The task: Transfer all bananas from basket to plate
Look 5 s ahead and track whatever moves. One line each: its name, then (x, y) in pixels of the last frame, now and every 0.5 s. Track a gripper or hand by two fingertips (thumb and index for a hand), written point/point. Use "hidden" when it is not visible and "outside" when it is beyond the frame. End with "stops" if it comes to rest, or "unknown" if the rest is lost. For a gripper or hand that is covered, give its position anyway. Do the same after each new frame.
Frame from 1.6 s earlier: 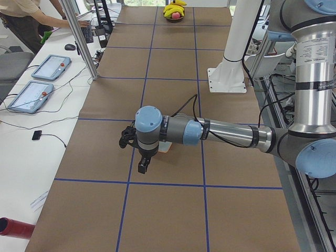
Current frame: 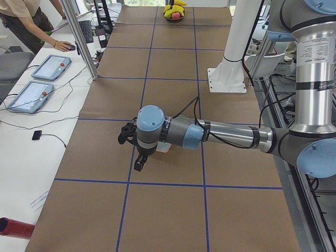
yellow banana: (171, 11) (169, 14) (167, 17) (163, 20) (153, 25) stops
human hand on the left: (70, 44)/(73, 48) (69, 43)/(72, 47) (68, 42)/(71, 46) (69, 40)/(71, 43) (73, 34)/(77, 37) (72, 38)/(76, 41) (71, 41)/(75, 45) (71, 44)/(75, 48) stops
robot's right gripper: (171, 11)/(170, 7) (173, 14)/(172, 10) (173, 15)/(172, 13) (173, 16)/(173, 14) (171, 15)/(171, 15) (158, 16)/(158, 14) (153, 22)/(154, 19) (154, 25)/(156, 21) (153, 27)/(156, 23) (155, 29)/(158, 26) (155, 30)/(158, 26)

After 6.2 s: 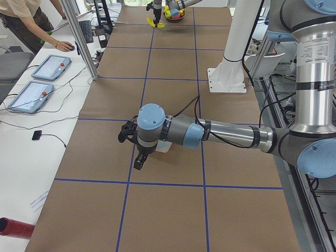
yellow banana: (154, 23) (151, 22) (147, 21) (144, 20) (145, 23) (142, 24) (143, 26) (145, 27) (150, 29) (155, 30) (159, 32)
robot's left gripper: (139, 166)/(149, 149) (122, 145)/(135, 132) (116, 119)/(130, 108) (129, 92)/(139, 81) (144, 72)/(151, 59) (158, 62)/(161, 47) (164, 53)/(164, 38) (167, 47)/(165, 33) (168, 43)/(164, 29) (168, 42)/(165, 28) (168, 39)/(166, 30)
robot's right gripper: (156, 29)/(157, 27) (146, 25)/(147, 23) (142, 23)/(143, 22) (147, 27)/(147, 27) (146, 28)/(147, 29) (142, 29)/(144, 31) (141, 30)/(144, 33) (143, 30)/(145, 33) (150, 34)/(153, 38) (157, 34)/(159, 39) (158, 33)/(160, 37)

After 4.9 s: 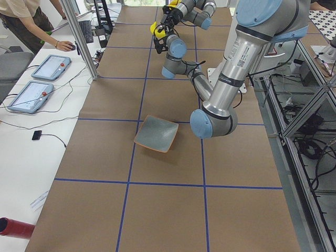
yellow banana: (159, 31) (160, 32) (160, 32) (161, 44) (162, 60) (160, 80) (158, 100) (157, 121) (156, 134) (155, 135) (155, 137)
human hand on the left: (71, 44)/(75, 48) (68, 35)/(71, 38) (65, 25)/(68, 28) outside outside outside outside outside outside outside outside
robot's left gripper: (168, 39)/(166, 30) (169, 38)/(167, 30) (169, 37)/(168, 32) (171, 43)/(169, 38) (172, 62)/(171, 57) (170, 84)/(168, 79) (167, 113)/(165, 108) (170, 128)/(168, 123) (170, 130)/(166, 121) (164, 120)/(160, 107) (151, 105)/(150, 88)
robot's right gripper: (158, 33)/(160, 37) (158, 33)/(160, 37) (157, 28)/(161, 38) (155, 29)/(159, 38) (147, 32)/(152, 33) (146, 23)/(149, 21) (150, 11)/(150, 8) (151, 8)/(151, 5) (151, 7)/(151, 4) (153, 7)/(153, 4) (156, 7)/(156, 4)

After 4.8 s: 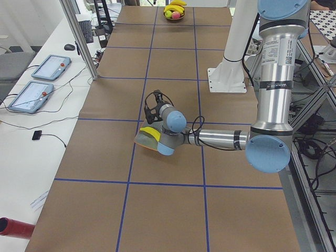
yellow banana: (174, 8) (174, 8) (174, 8) (174, 8) (174, 8) (174, 8) (174, 8) (173, 8) (167, 6) (158, 4) (150, 7)
robot's left gripper: (158, 108)/(154, 93) (141, 108)/(144, 92) (130, 117)/(138, 102) (129, 118)/(138, 104) (129, 117)/(139, 103) (129, 117)/(139, 103) (129, 117)/(139, 103) (129, 118)/(139, 103) (130, 118)/(139, 104) (128, 108)/(135, 93) (134, 79)/(139, 64)
robot's right gripper: (155, 7)/(154, 3) (159, 8)/(158, 4) (168, 8)/(167, 4) (174, 8)/(173, 3) (173, 8)/(173, 4) (172, 10)/(172, 6) (173, 11)/(172, 8) (172, 12)/(171, 10) (167, 10)/(166, 8) (155, 7)/(155, 5) (149, 10)/(150, 9)

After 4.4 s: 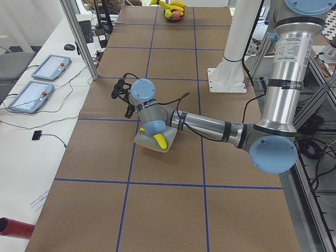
yellow banana: (160, 4) (152, 6) (147, 11) (148, 17) (152, 24) (155, 28) (157, 29) (159, 31) (160, 33) (161, 46) (161, 61)
robot's left gripper: (129, 113)/(137, 98) (131, 88)/(136, 73) (145, 61)/(148, 47) (155, 51)/(157, 36) (162, 48)/(164, 33) (167, 47)/(168, 32) (169, 47)/(171, 32) (171, 46)/(173, 33) (172, 42)/(173, 35) (172, 43)/(173, 37) (172, 57)/(173, 51)
robot's right gripper: (158, 7)/(158, 5) (150, 9)/(151, 8) (146, 13)/(147, 13) (144, 17)/(147, 18) (151, 27)/(153, 28) (157, 33)/(158, 34) (158, 33)/(160, 34) (159, 34)/(160, 35) (161, 36)/(162, 37) (162, 32)/(164, 34) (158, 24)/(161, 27)

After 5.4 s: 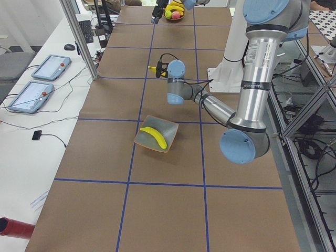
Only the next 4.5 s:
yellow banana: (162, 71) (162, 91) (162, 111) (162, 122) hidden hidden hidden (161, 131) stops
robot's left gripper: (173, 77)/(174, 71) (176, 104)/(178, 98) (174, 126)/(176, 120) (169, 135)/(171, 129) (158, 136)/(164, 122) (148, 122)/(153, 108) (144, 115)/(149, 101) (143, 113)/(149, 98) (143, 110)/(150, 96) (143, 110)/(150, 96)
robot's right gripper: (153, 24)/(156, 25) (147, 23)/(150, 21) (149, 14)/(150, 11) (149, 13)/(151, 10) (151, 11)/(152, 8) (158, 8)/(157, 4) (170, 5)/(168, 0) (177, 4)/(177, 0) (179, 6)/(180, 2) (179, 6)/(180, 3)

